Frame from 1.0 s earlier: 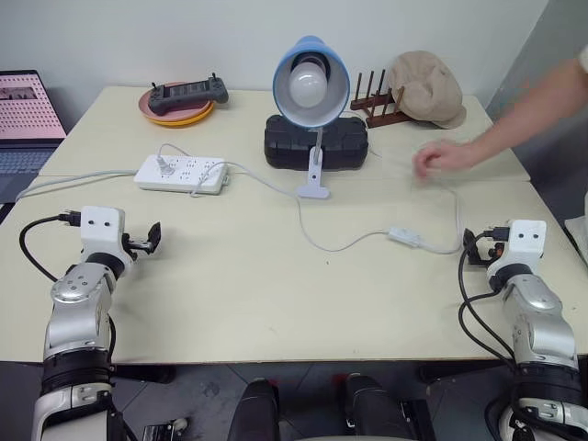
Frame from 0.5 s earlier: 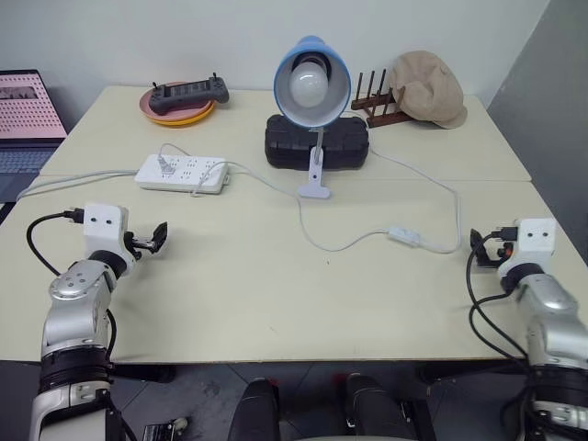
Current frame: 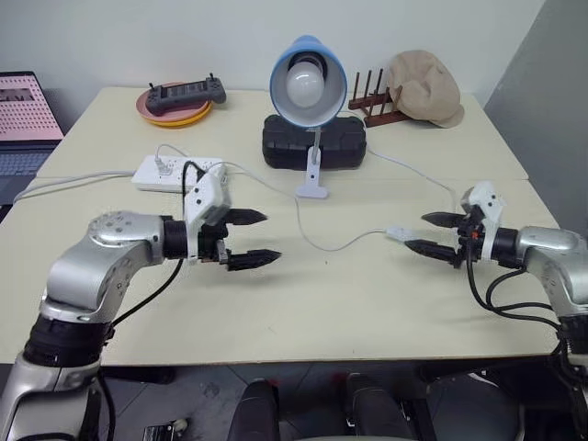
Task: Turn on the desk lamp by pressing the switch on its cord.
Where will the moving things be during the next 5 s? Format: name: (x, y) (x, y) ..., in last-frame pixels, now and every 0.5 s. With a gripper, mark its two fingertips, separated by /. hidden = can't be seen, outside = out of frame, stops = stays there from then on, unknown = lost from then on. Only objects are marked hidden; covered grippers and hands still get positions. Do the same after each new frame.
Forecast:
white inline cord switch: (403, 237) (403, 236) (397, 231) (382, 214) (367, 213) (353, 211) (345, 213) (345, 214) (345, 211) (346, 217) (349, 222)
left gripper: (281, 255)/(268, 218) (312, 256)/(303, 215) (314, 255)/(303, 217) (320, 228)/(303, 208) (333, 222)/(323, 207) (345, 216)/(344, 205) (349, 215)/(354, 207) (346, 220)/(350, 213) (345, 216)/(348, 208) (335, 217)/(340, 201) (305, 245)/(284, 223)
right gripper: (403, 243)/(421, 217) (396, 242)/(409, 220) (392, 240)/(401, 224) (378, 223)/(388, 209) (363, 224)/(373, 209) (348, 225)/(359, 209) (339, 227)/(350, 210) (340, 228)/(350, 211) (341, 224)/(351, 208) (339, 229)/(349, 212) (345, 231)/(354, 218)

